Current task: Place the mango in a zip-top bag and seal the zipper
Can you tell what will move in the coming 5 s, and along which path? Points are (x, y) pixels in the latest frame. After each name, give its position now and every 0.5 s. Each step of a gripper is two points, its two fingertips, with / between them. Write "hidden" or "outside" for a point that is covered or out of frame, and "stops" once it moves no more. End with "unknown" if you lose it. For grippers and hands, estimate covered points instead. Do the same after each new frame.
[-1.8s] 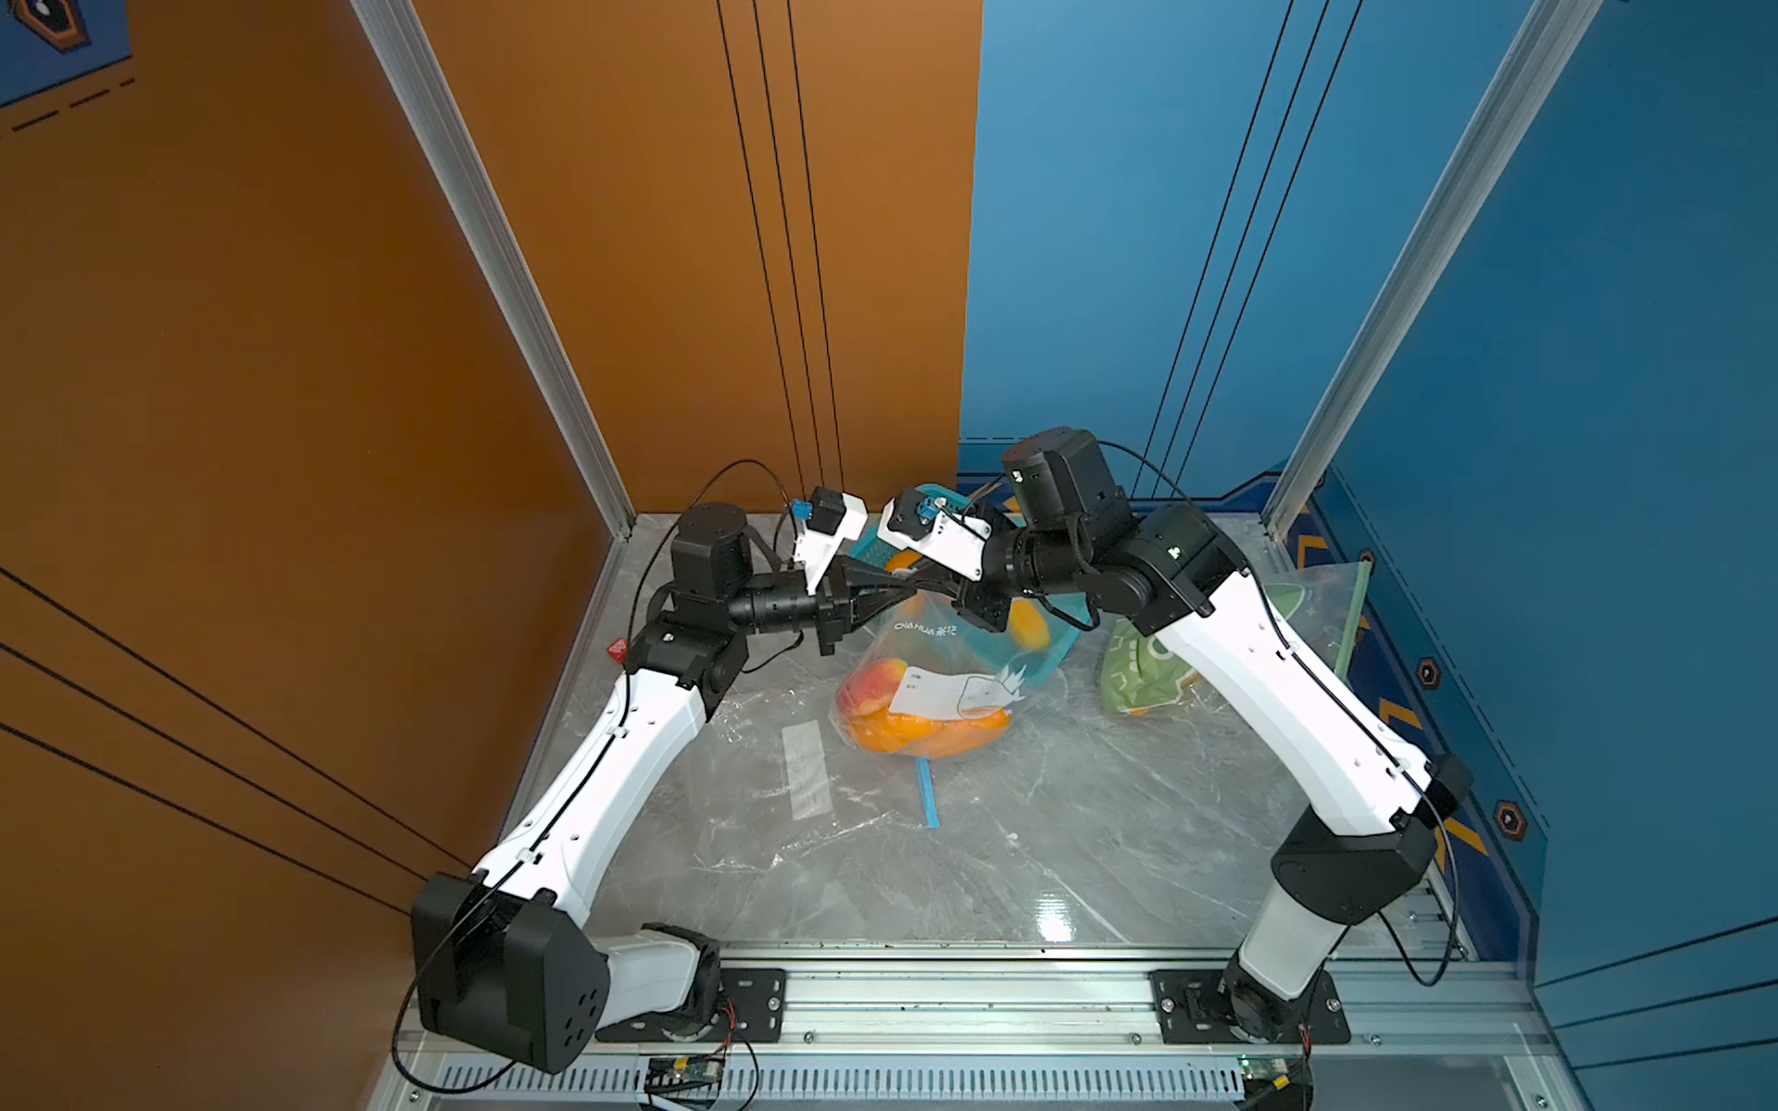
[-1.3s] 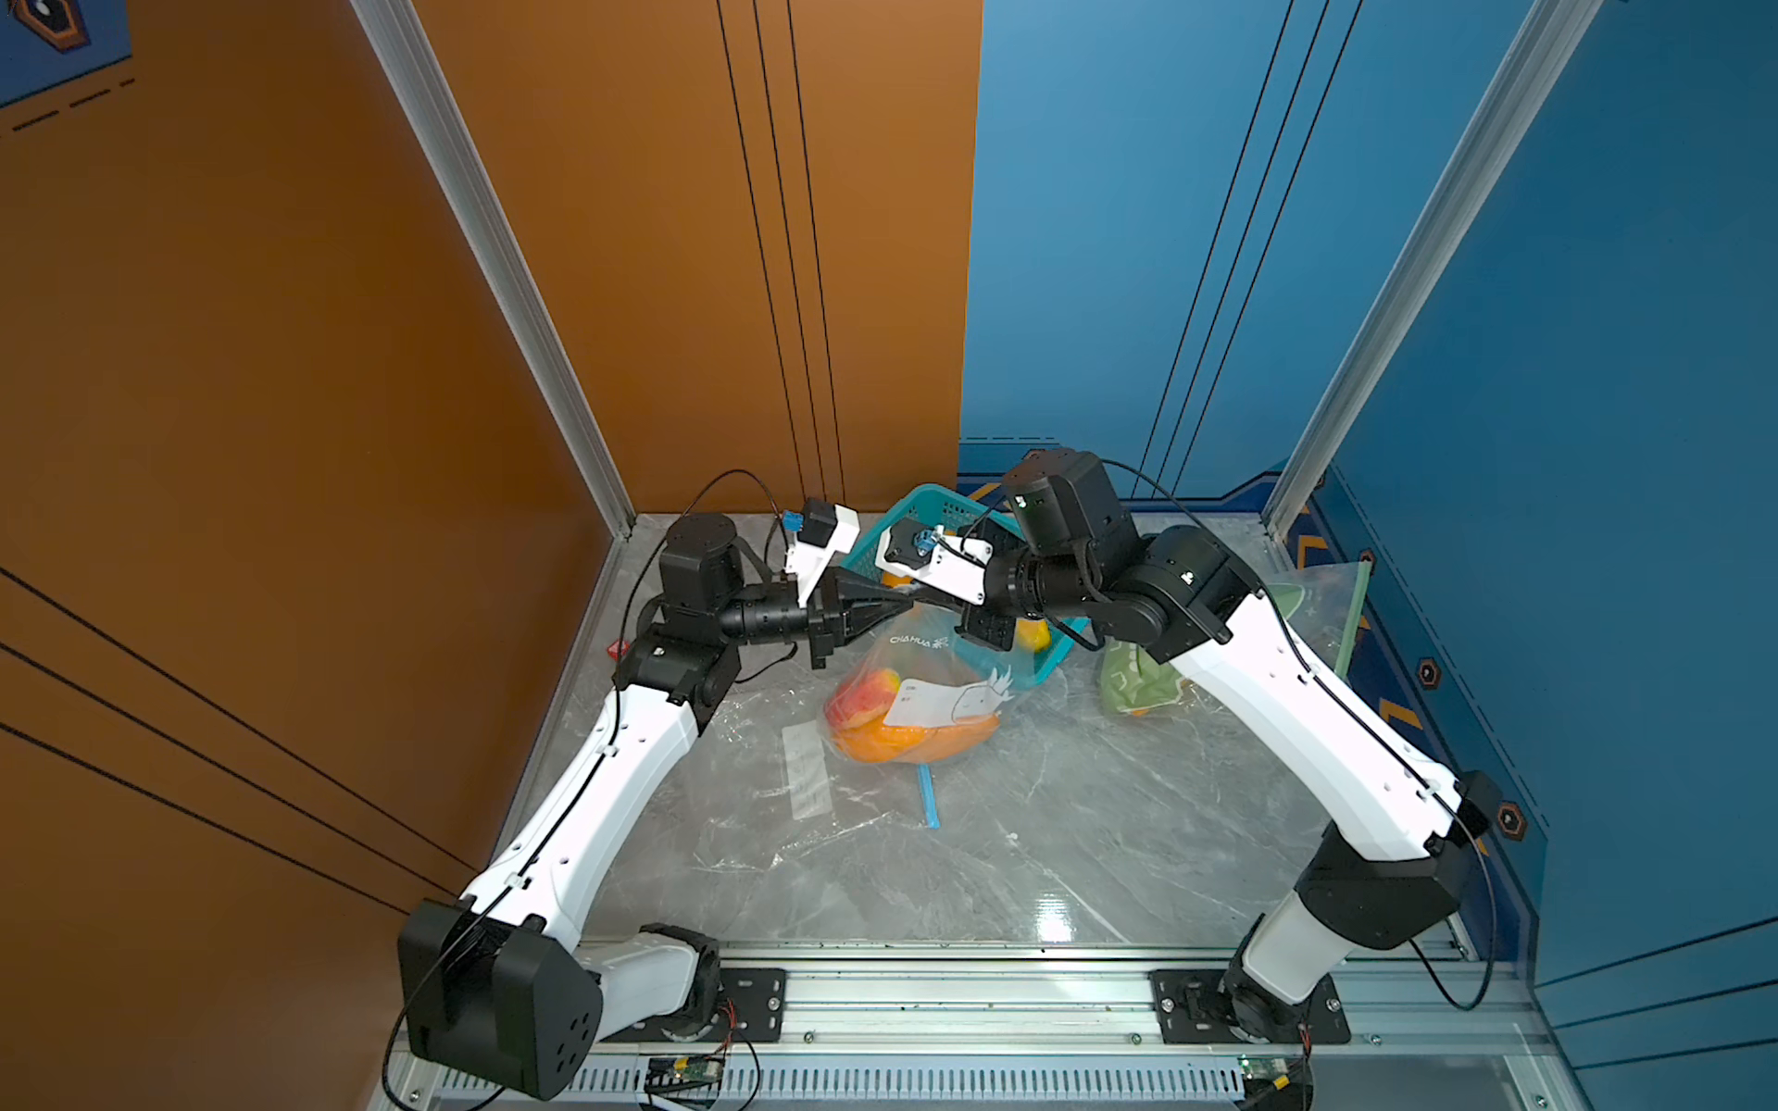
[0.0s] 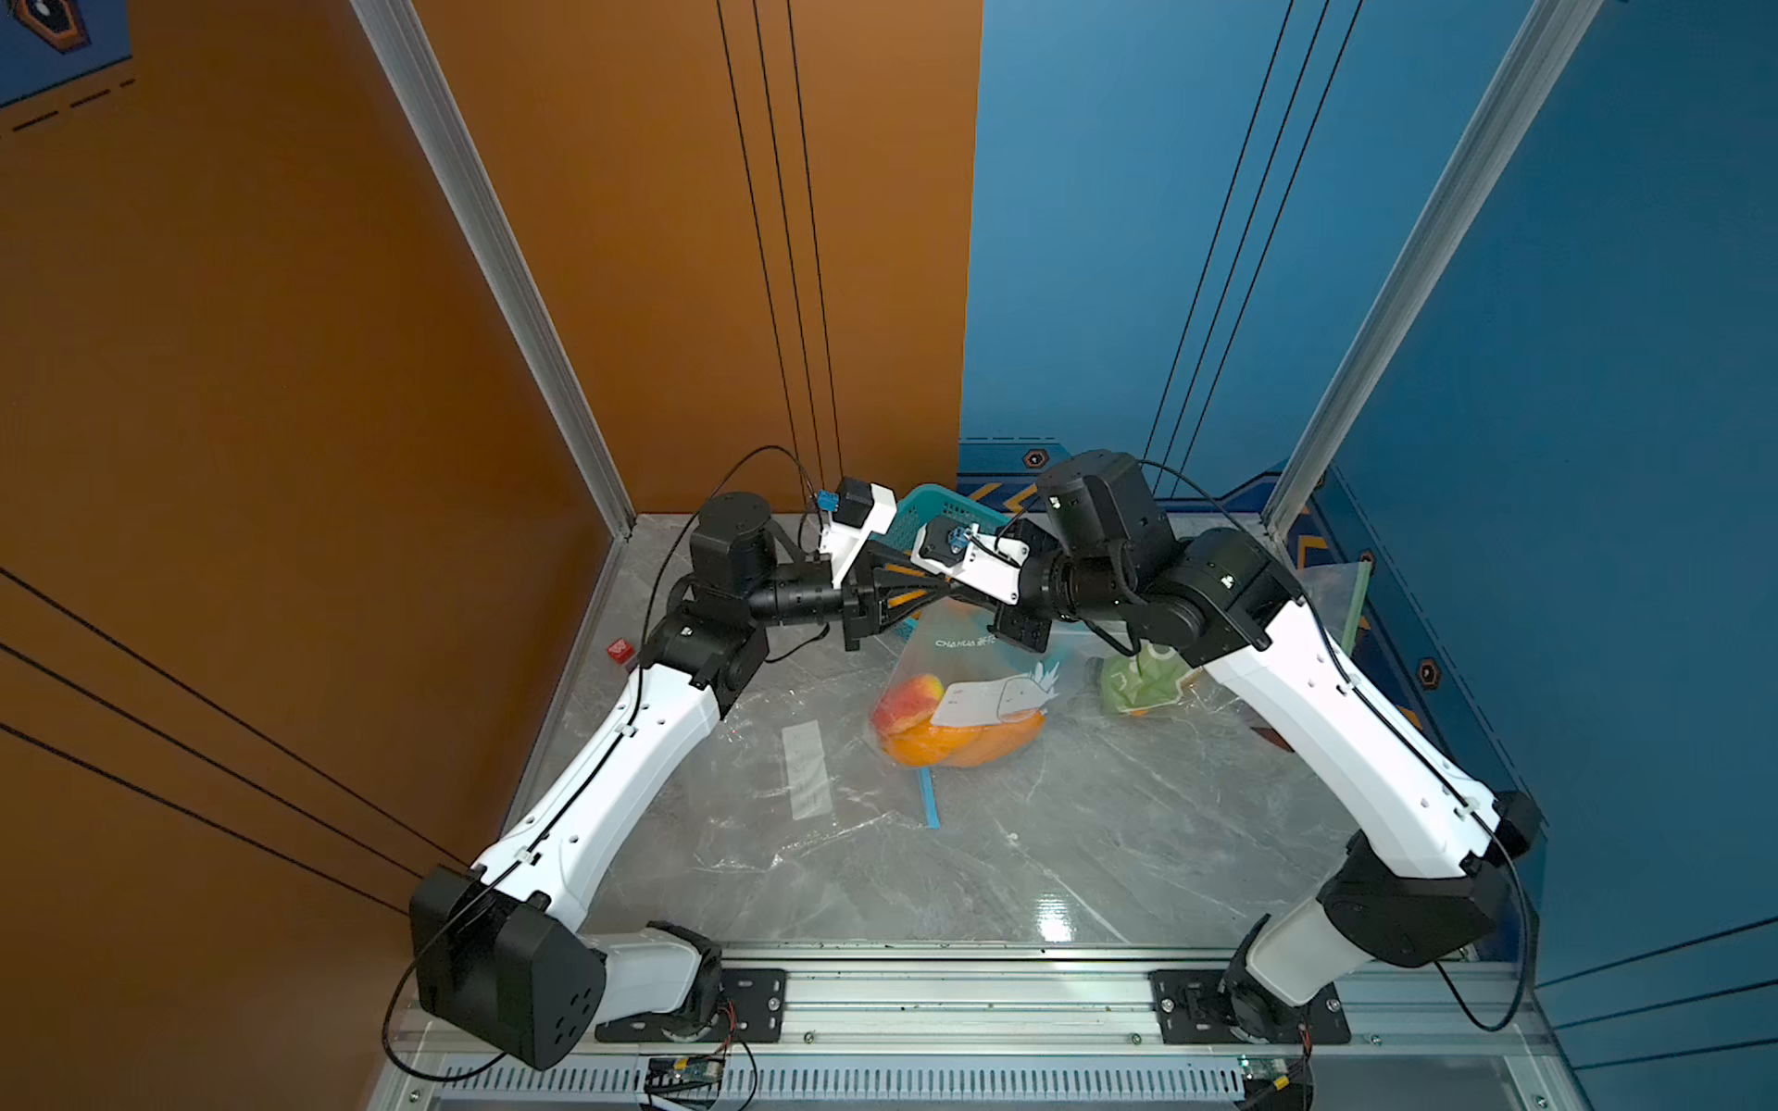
clear zip-top bag of mangoes with pale zipper: (961, 686) (962, 685) (955, 679) (964, 672) (973, 665) (982, 664) (959, 655) (960, 659) (983, 647) (1009, 629) (1036, 611)
robot's left gripper: (945, 575)/(948, 588) (943, 581)/(943, 582) (903, 574)/(903, 574) (875, 560)/(875, 560) (872, 555)/(872, 555) (873, 556)/(874, 556) (867, 548)/(867, 548) (897, 556)/(897, 556) (902, 562)/(903, 562) (876, 529)/(893, 545) (796, 497)/(852, 494)
robot's right gripper: (952, 593)/(954, 586) (950, 594)/(951, 587) (937, 592)/(939, 586) (1017, 590)/(1020, 584) (1080, 600)/(1083, 595) (1098, 611)/(1101, 605) (1108, 623)/(1118, 608) (1059, 619)/(1091, 561) (976, 606)/(997, 547) (985, 598)/(986, 596) (1082, 519)/(1084, 518)

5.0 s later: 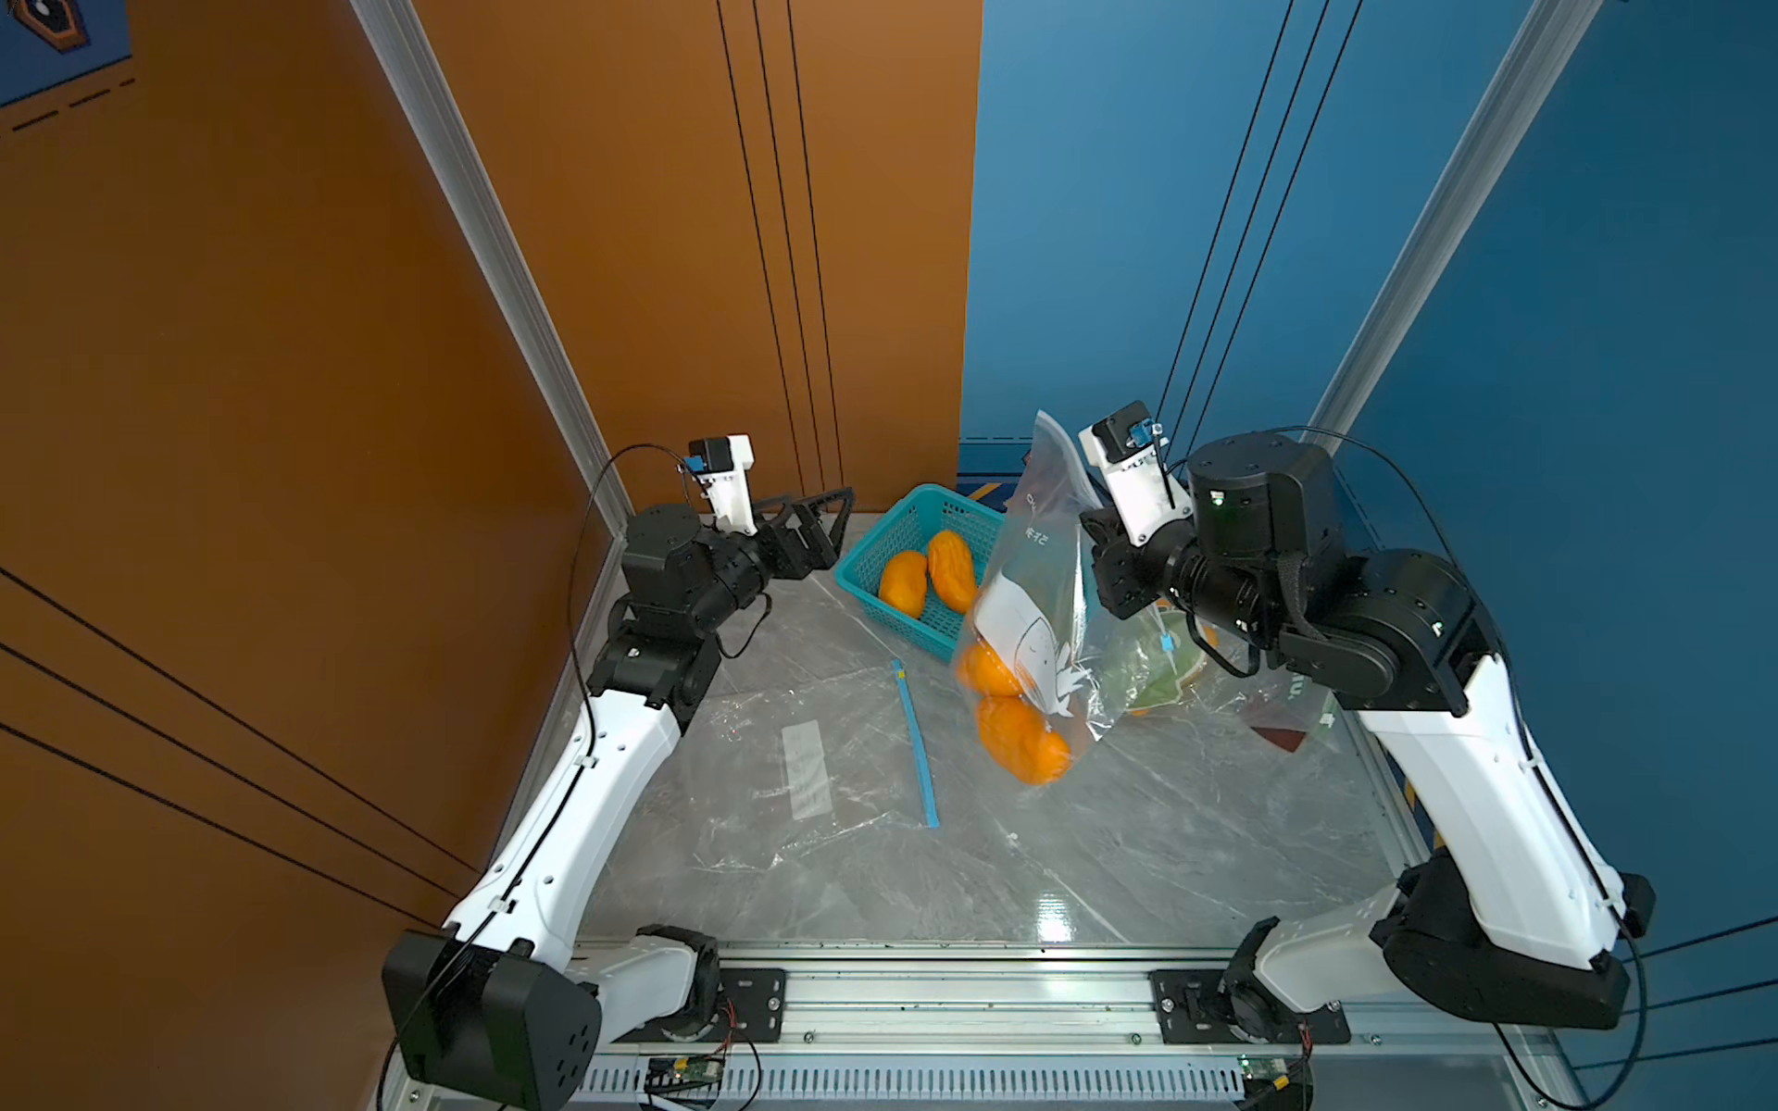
clear zip-top bag of mangoes with pale zipper: (1036, 611) (1144, 582) (1159, 626) (1168, 607) (1135, 599) (1123, 589) (1138, 596) (1153, 620) stops
teal plastic basket: (972, 583) (972, 583) (972, 583) (963, 586) (944, 586) (931, 584) stops
small yellow mango: hidden (1022, 619) (1022, 619) (1013, 617) (996, 611) (984, 607) stops
long orange mango: (953, 569) (953, 569) (953, 569) (946, 574) (925, 577) (912, 578) stops
round orange mango: (903, 583) (903, 583) (903, 583) (893, 586) (873, 592) (859, 596) stops
robot's left gripper: (796, 497)/(852, 494) (806, 550)/(857, 534) (839, 556)/(882, 544) (839, 573)/(854, 570) (812, 582)/(824, 578) (791, 604)/(814, 595) (757, 608)/(813, 582) (743, 612)/(800, 581) (734, 652)/(789, 616) (828, 746)/(872, 724) (786, 792)/(821, 770)
robot's right gripper: (1082, 520)/(1084, 518) (1174, 507)/(1176, 507) (1196, 519)/(1199, 518) (1202, 519)/(1205, 519) (1170, 506)/(1172, 506) (1125, 480)/(1127, 480) (1187, 532)/(1189, 533) (1251, 566)/(1287, 575) (1173, 560)/(1224, 567) (1005, 727)/(1035, 724) (933, 749)/(968, 743)

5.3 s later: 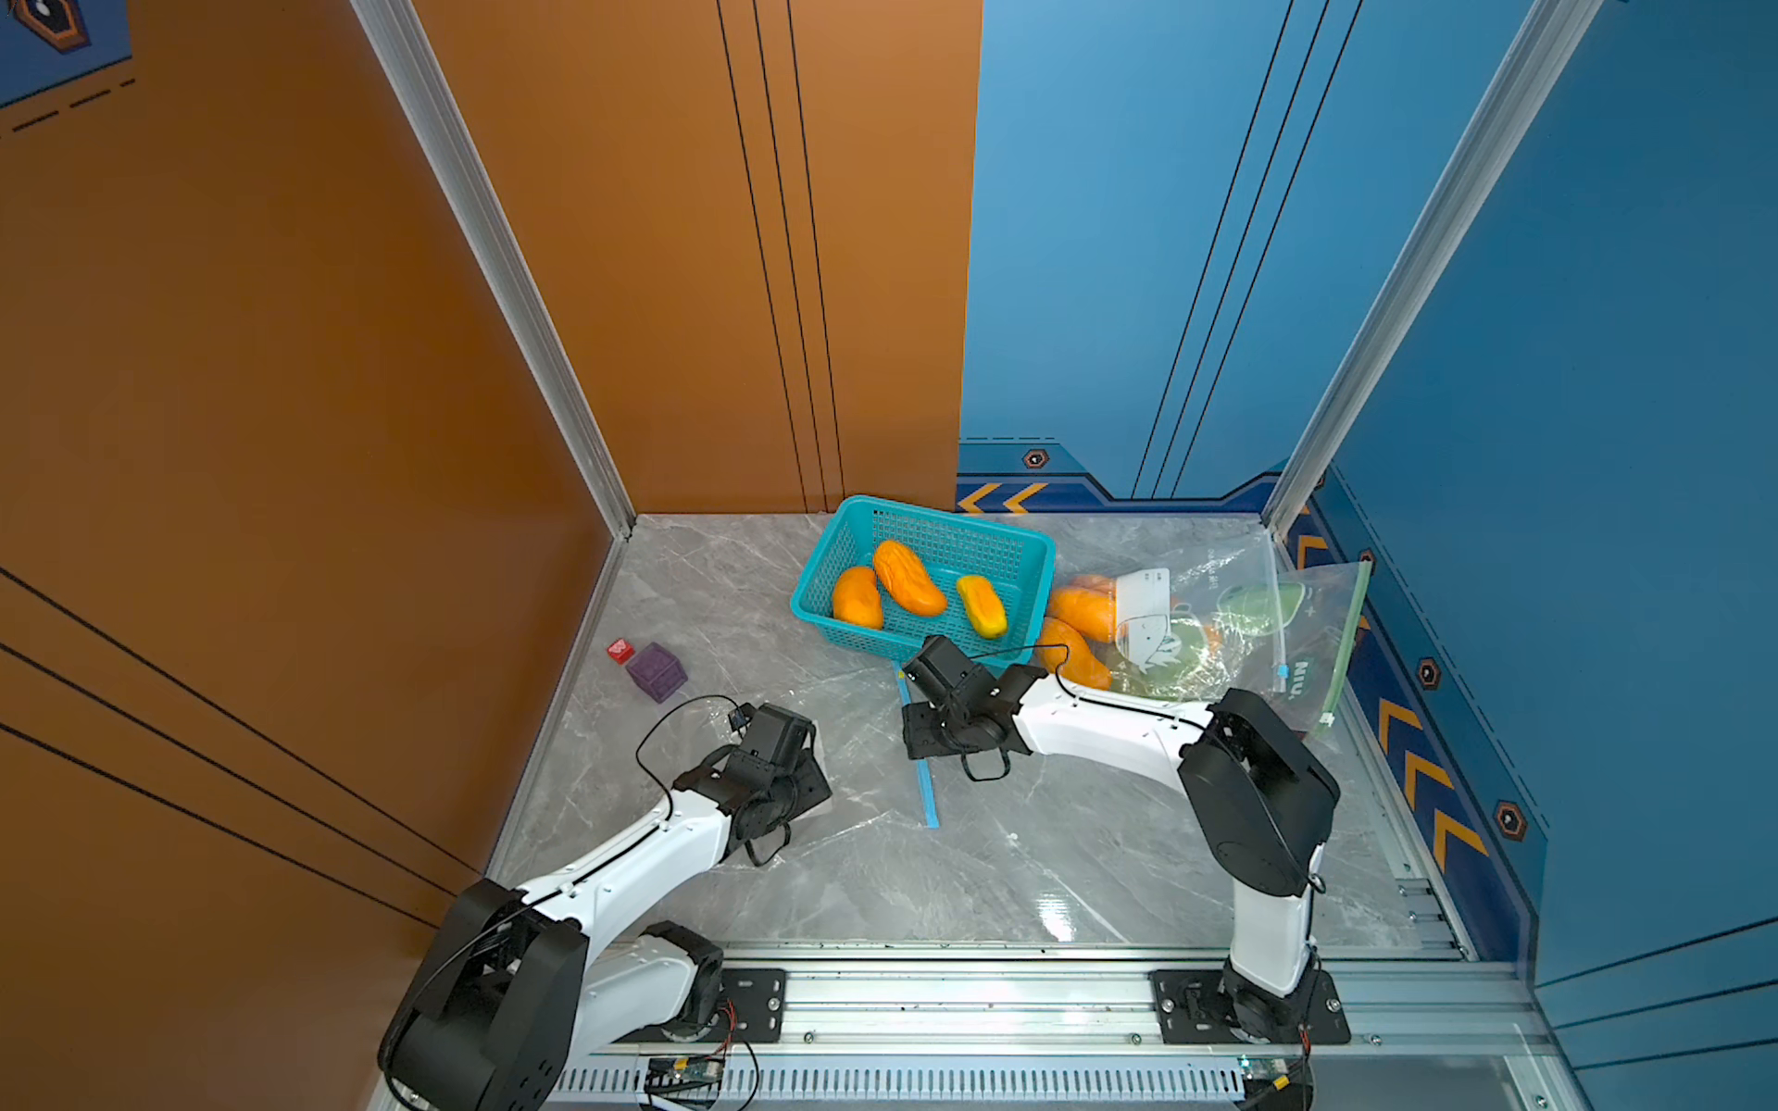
clear zip-top bag with blue zipper: (811, 767) (811, 767) (811, 767) (811, 767) (816, 764) (826, 752) (831, 737) (831, 737) (825, 744) (815, 746) (808, 744)
robot's left gripper: (783, 798)/(819, 778) (780, 800)/(817, 779) (780, 797)/(816, 776) (780, 796)/(816, 775) (782, 798)/(820, 774) (797, 714)/(839, 678) (830, 686)/(882, 649) (867, 680)/(888, 666) (862, 675)/(862, 675) (858, 684)/(859, 684) (844, 668)/(844, 668)
robot's right gripper: (906, 737)/(946, 732) (892, 738)/(924, 737) (873, 732)/(896, 732) (889, 756)/(910, 758) (879, 745)/(881, 745) (878, 716)/(879, 715) (881, 700)/(882, 699) (876, 700)/(877, 699) (862, 703)/(886, 679) (879, 673)/(919, 665) (864, 703)/(891, 701)

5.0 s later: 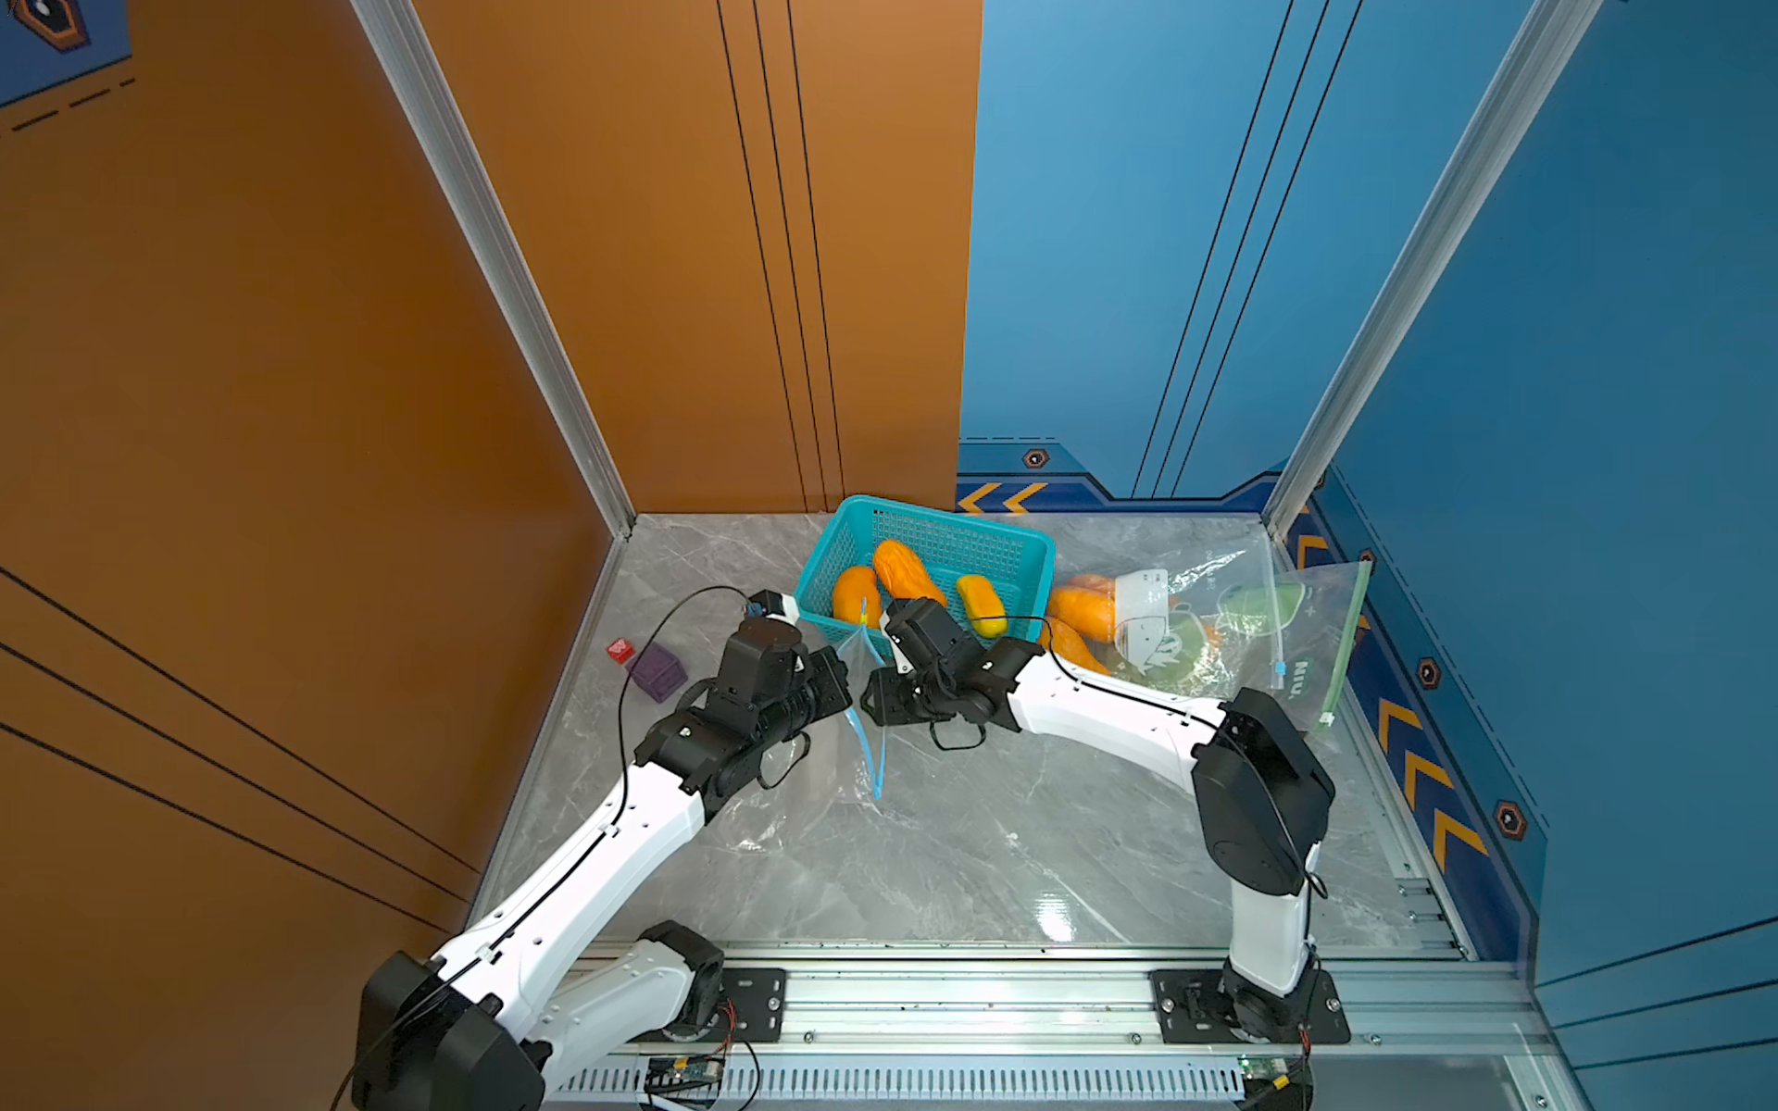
clear zip-top bag with blue zipper: (808, 744) (831, 705) (839, 696) (840, 697) (844, 690) (841, 677) (825, 669) (811, 675) (802, 683) stops
small yellow mango: (981, 605) hidden hidden hidden hidden (981, 605) (981, 605) (981, 605) (981, 605) (983, 589) (945, 548)
robot's left gripper: (844, 668)/(844, 668) (827, 619)/(852, 618) (809, 649)/(879, 642) (821, 642)/(821, 642) (798, 617)/(799, 617) (785, 615)/(786, 615) (780, 591)/(781, 591) (754, 583)/(754, 583) (788, 609)/(788, 609) (786, 628)/(786, 628) (795, 634)/(795, 634)
robot's right gripper: (864, 703)/(891, 701) (897, 642)/(902, 642) (887, 635)/(890, 635) (898, 653)/(902, 653) (877, 641)/(907, 637) (915, 547)/(955, 545) (938, 556)/(980, 549) (971, 592)/(1013, 581) (961, 604)/(1002, 594) (970, 606)/(991, 601) (947, 509)/(972, 506)

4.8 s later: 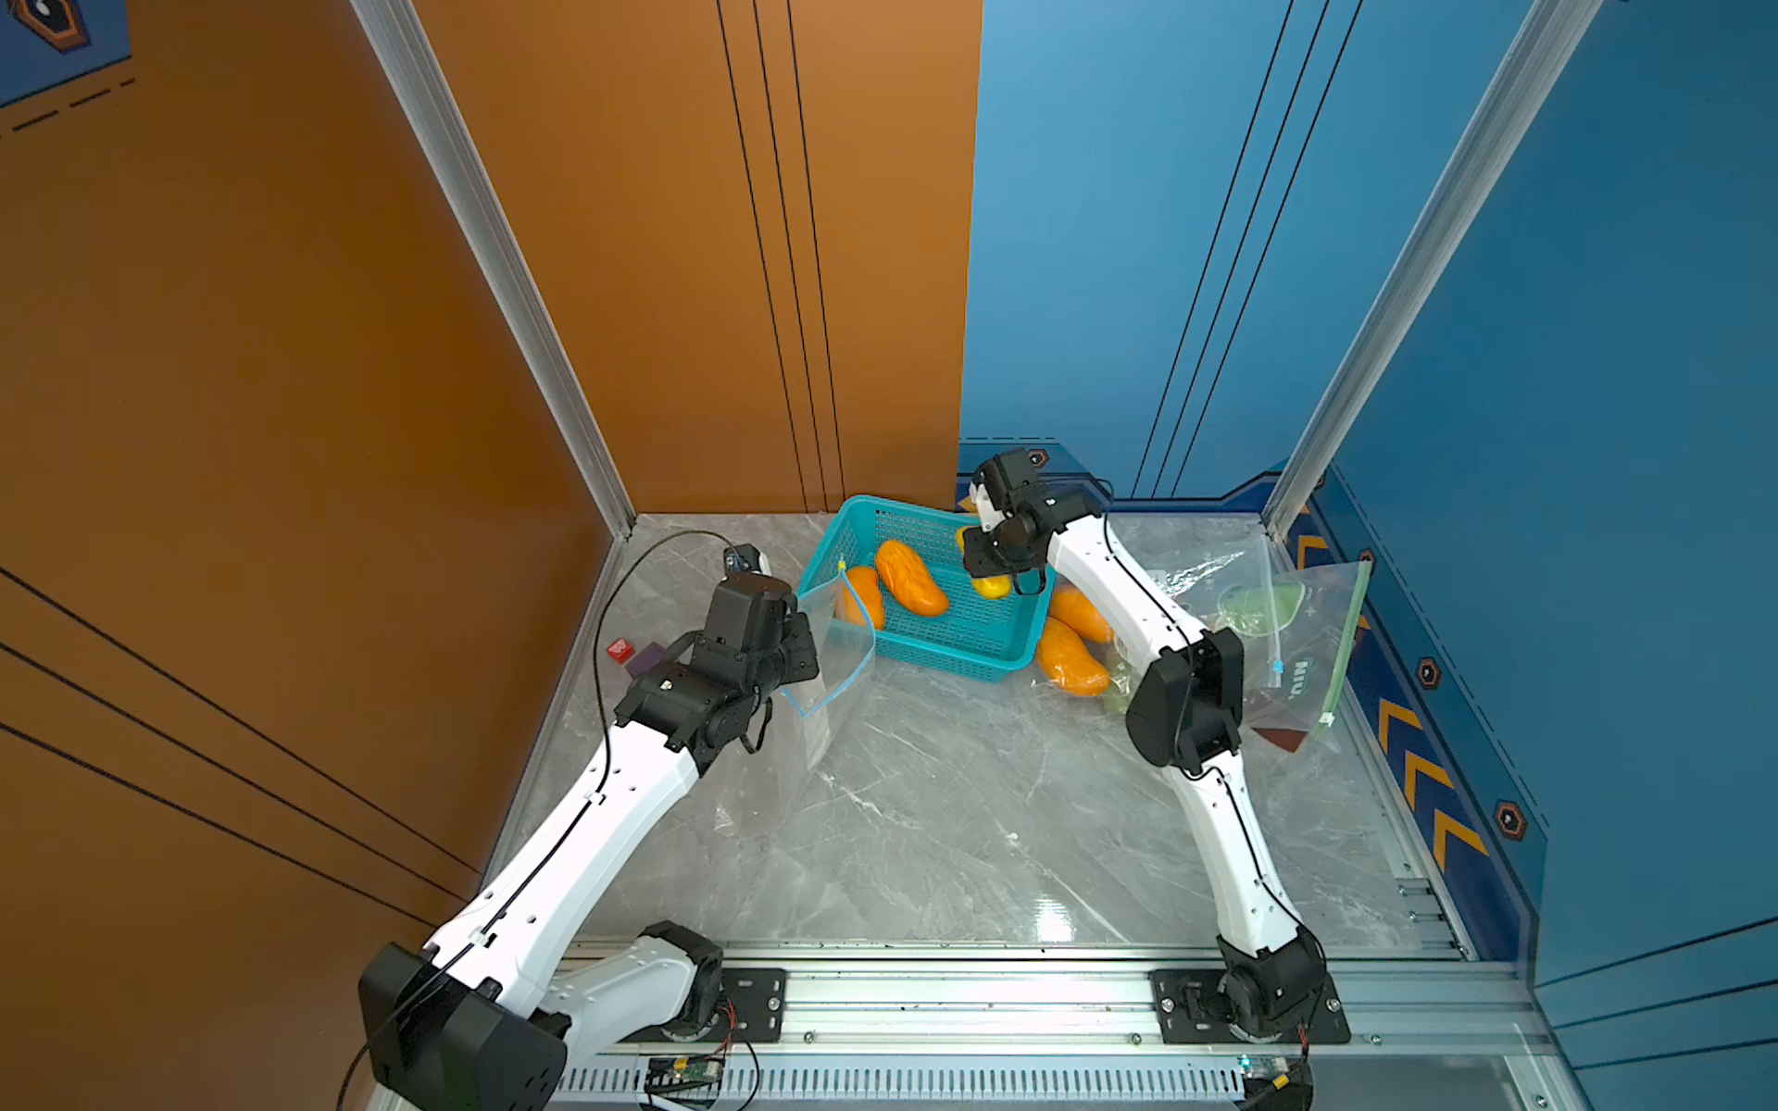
small yellow mango: (983, 564) (886, 525) (850, 575) (842, 614) (793, 690) (769, 725) stops
robot's right gripper: (966, 565)/(989, 562) (869, 529)/(895, 524) (830, 578)/(855, 571) (825, 615)/(850, 608) (821, 627)/(864, 616) (868, 539)/(918, 531) (911, 560)/(957, 553) (898, 594)/(948, 578) (895, 595)/(941, 579) (905, 592)/(936, 582) (913, 565)/(949, 555)

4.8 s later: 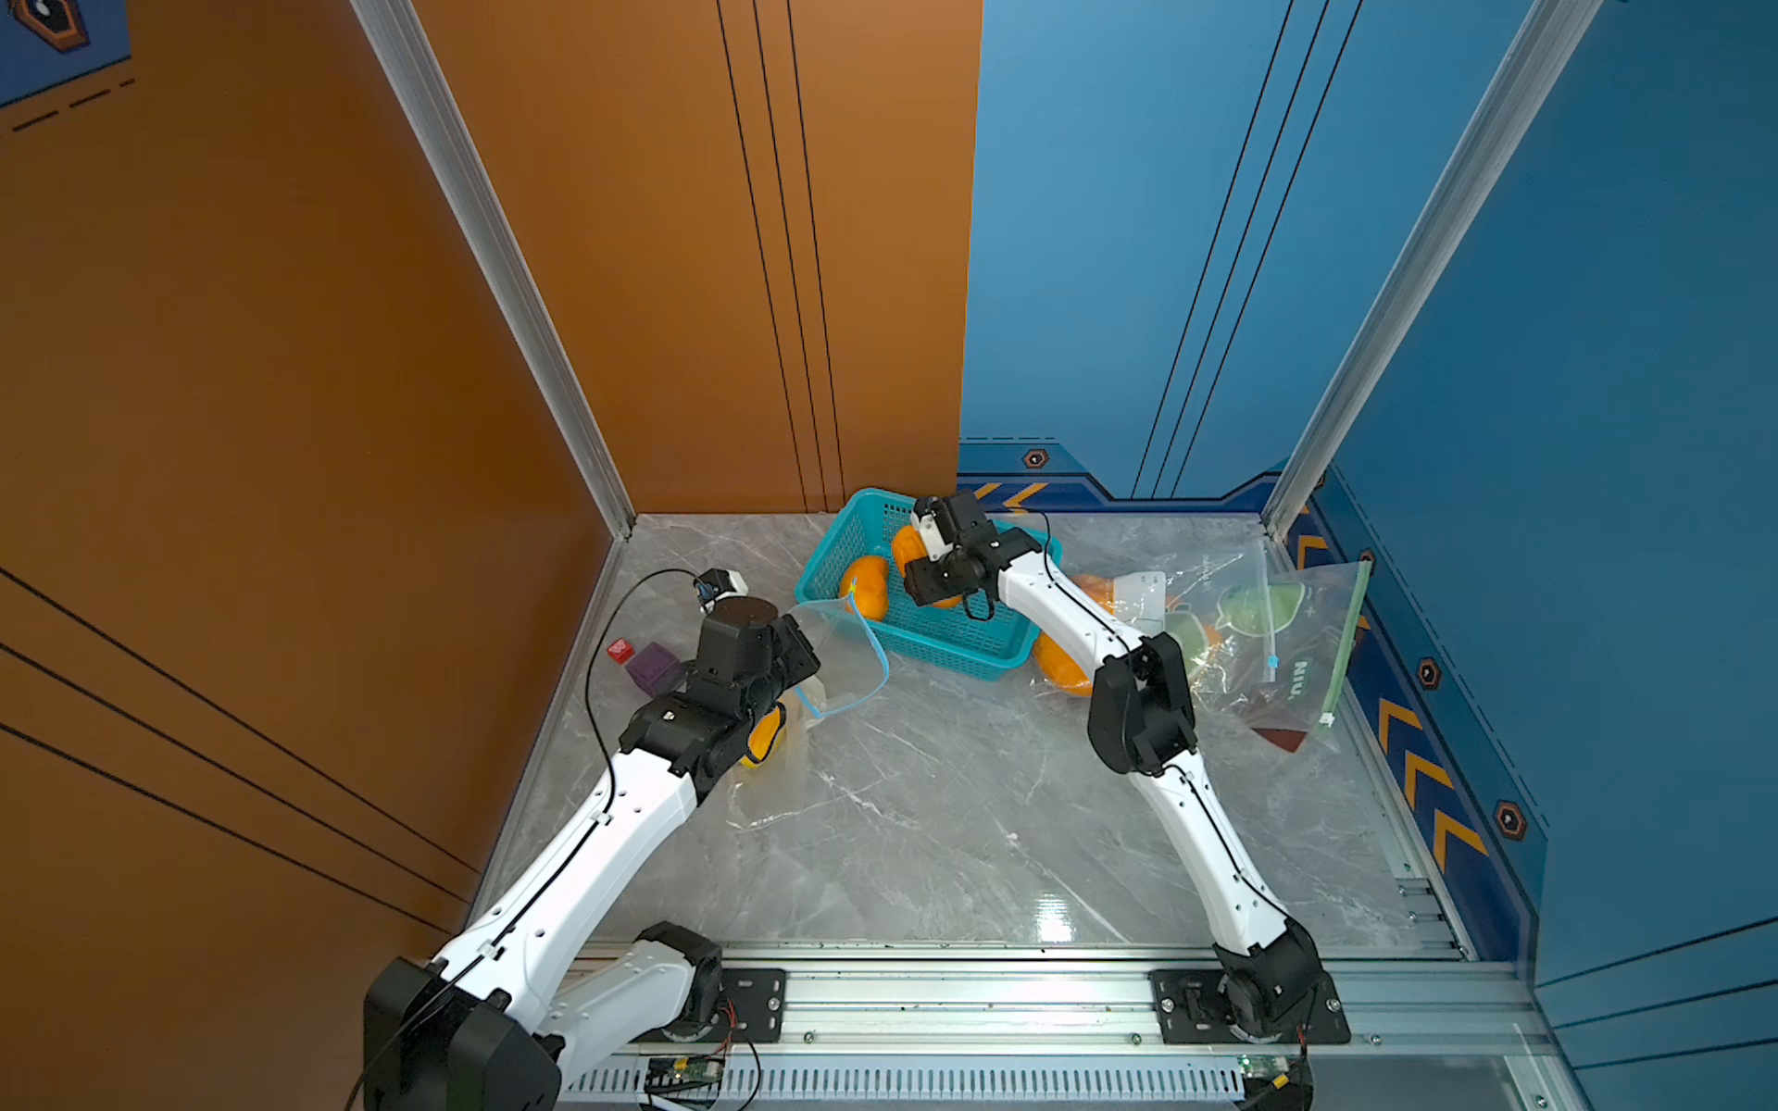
long orange mango: (922, 567) (915, 612) (908, 658) (902, 693) (897, 687) (871, 694) (818, 684) (784, 663) stops
robot's left gripper: (794, 633)/(794, 633) (813, 640)/(813, 639) (838, 640)/(839, 639) (860, 645)/(860, 645) (878, 645)/(878, 645) (857, 634)/(858, 634) (789, 616)/(789, 615) (724, 610)/(724, 610) (719, 624)/(719, 624) stops
robot's right gripper: (908, 585)/(941, 574) (937, 565)/(976, 560) (893, 692)/(931, 686) (873, 714)/(912, 711) (872, 683)/(912, 683) (870, 677)/(923, 675) (905, 574)/(963, 572) (877, 580)/(928, 581) (848, 578)/(901, 582) (847, 583)/(899, 590) (870, 594)/(924, 599)

